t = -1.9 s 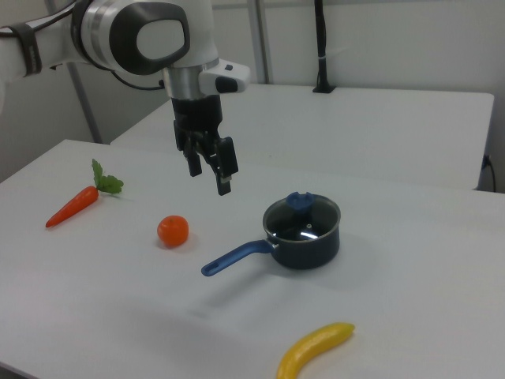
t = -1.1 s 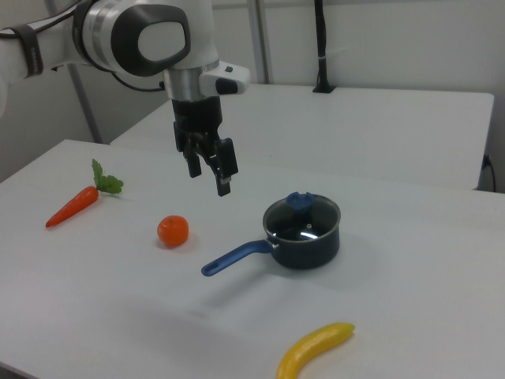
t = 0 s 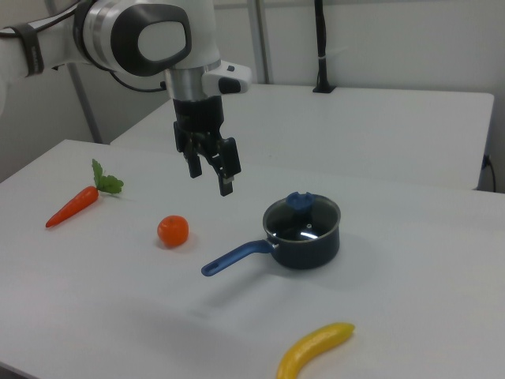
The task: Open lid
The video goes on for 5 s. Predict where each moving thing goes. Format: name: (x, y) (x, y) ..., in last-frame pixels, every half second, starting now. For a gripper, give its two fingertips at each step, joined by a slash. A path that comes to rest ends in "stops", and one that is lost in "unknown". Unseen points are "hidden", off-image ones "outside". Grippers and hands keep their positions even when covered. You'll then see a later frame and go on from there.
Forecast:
gripper: (227, 193)/(199, 177) (240, 199)/(212, 179) (272, 201)/(251, 178) (279, 215)/(286, 187) (287, 211)/(298, 184) (297, 207)/(309, 180) (299, 210)/(309, 185) (300, 208)/(308, 184) (296, 215)/(302, 193) stops

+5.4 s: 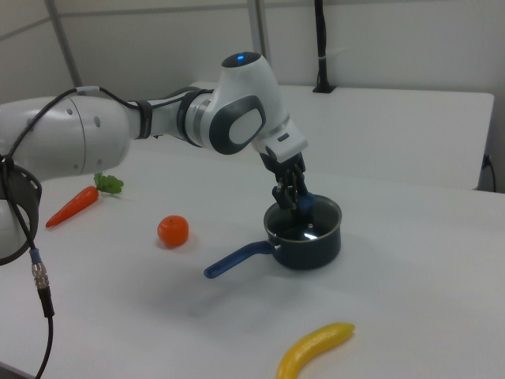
glass lid with blue knob: (303, 218) (314, 216) (325, 215) (344, 236) (369, 275) (396, 303) (398, 306) (398, 307) (396, 308) (392, 307) (388, 306)
gripper: (299, 213)/(304, 195) (305, 201)/(311, 182) (309, 201)/(313, 182) (352, 227)/(347, 207) (376, 268)/(363, 245) (403, 298)/(388, 275) (412, 297)/(397, 274) (407, 299)/(392, 276) (403, 303)/(389, 281) (400, 300)/(385, 279) (393, 305)/(377, 283)

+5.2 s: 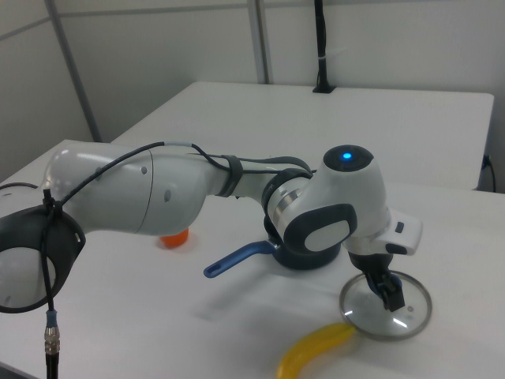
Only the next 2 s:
gripper: (392, 309)/(375, 286) (385, 295)/(363, 266) (301, 229)/(278, 206) (204, 188)/(176, 174) (200, 184)/(172, 170)

